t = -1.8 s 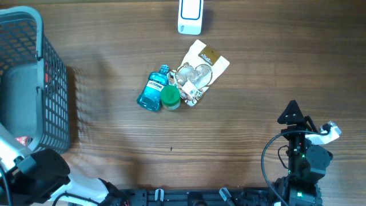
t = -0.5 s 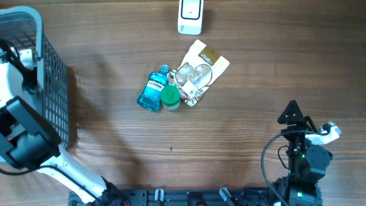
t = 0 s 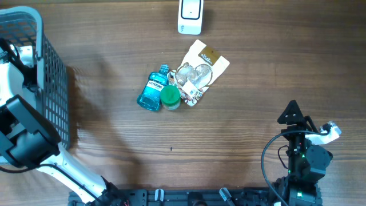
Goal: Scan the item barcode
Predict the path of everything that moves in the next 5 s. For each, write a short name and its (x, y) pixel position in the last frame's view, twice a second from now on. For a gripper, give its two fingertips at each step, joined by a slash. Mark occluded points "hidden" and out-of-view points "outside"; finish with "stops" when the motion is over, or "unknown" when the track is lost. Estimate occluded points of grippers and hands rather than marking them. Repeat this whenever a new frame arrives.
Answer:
black and red snack packet: (46, 80) (40, 77) (38, 74) hidden hidden (210, 96) (202, 101) (192, 108) stops
robot's left gripper: (29, 82)/(51, 78) (40, 81)/(41, 81) (37, 79)/(37, 79) outside (120, 39)/(120, 39) (206, 88)/(206, 88) (204, 107)/(204, 107) (187, 109)/(191, 110) (191, 87)/(221, 95) (61, 54)/(95, 36) outside

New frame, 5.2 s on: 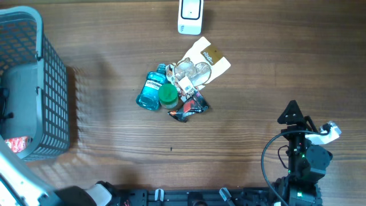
small red and white tissue pack: (17, 145) (17, 145) (17, 145) (17, 145) (17, 145) hidden hidden (17, 145) (17, 145) (18, 143) (23, 136)
robot's left gripper: outside outside/(9, 89) outside outside outside/(16, 105) (9, 137)/(42, 131) (3, 145)/(37, 139) outside/(27, 143) (2, 149)/(33, 140) (10, 145)/(29, 139) (18, 134)/(35, 130)

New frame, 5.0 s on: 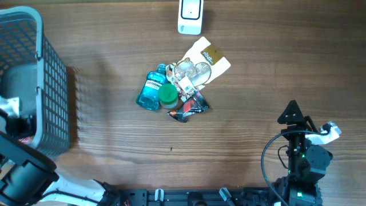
small red and white tissue pack: (23, 136) (29, 98) (51, 79) (53, 78) (53, 78) (53, 78) (46, 80) (41, 85) (35, 88) stops
robot's left gripper: (18, 134)/(35, 130) (26, 92)/(46, 86) outside/(27, 36) (7, 70)/(36, 58) (27, 82)/(52, 72) (34, 86)/(58, 79) (8, 99)/(36, 87) (14, 103)/(39, 90) (2, 94)/(29, 81) (13, 88)/(40, 77) (24, 89)/(50, 79)

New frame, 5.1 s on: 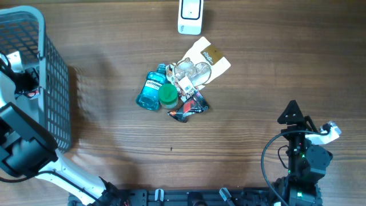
small red and white tissue pack: (35, 89) (35, 89) (33, 90) hidden (106, 52) (141, 58) (149, 47) (163, 33) (180, 20) (193, 8) (192, 5)
robot's left gripper: (24, 89)/(50, 79) (31, 94)/(51, 86) (32, 97)/(49, 88) (4, 66)/(22, 54) (104, 46)/(123, 55) (144, 44)/(162, 78) (141, 25)/(161, 61) (154, 24)/(167, 45) (180, 22)/(191, 24) (192, 1)/outside (191, 11)/outside

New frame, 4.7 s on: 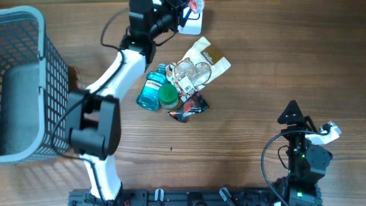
small red and white tissue pack: (195, 4) (190, 6) (192, 9) (194, 7) (197, 4) (199, 3) (201, 5) (202, 8) (203, 10) (202, 11) (196, 9)
robot's left gripper: (193, 3)/outside (191, 9)/outside (193, 15)/(187, 1) (192, 16)/(186, 2) (197, 8)/outside (199, 7)/outside (201, 10)/outside (203, 16)/(197, 1) (203, 16)/(198, 1) (202, 18)/(196, 2) (197, 16)/(191, 1)

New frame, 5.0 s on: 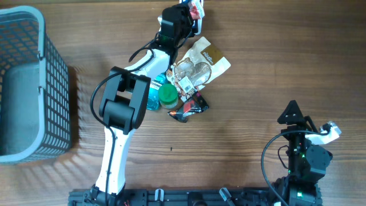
small red and white tissue pack: (196, 9) (224, 23) (252, 38) (236, 70) (238, 74) stops
robot's left gripper: (197, 16)/(191, 1) outside (251, 43)/(258, 38) (230, 68)/(243, 69) (234, 66)/(252, 72) (230, 21)/(260, 30) (125, 4)/outside (98, 12)/(133, 9) (91, 11)/(127, 9) (91, 11)/(127, 10) (92, 14)/(127, 12)
robot's right gripper: (292, 101)/(306, 116) (292, 101)/(306, 116) (292, 101)/(306, 116) (297, 102)/(310, 118) (286, 99)/(307, 110) (294, 112)/(320, 127) (283, 85)/(301, 103) (229, 66)/(250, 84) (229, 67)/(249, 84) (232, 65)/(252, 80) (233, 69)/(248, 80)

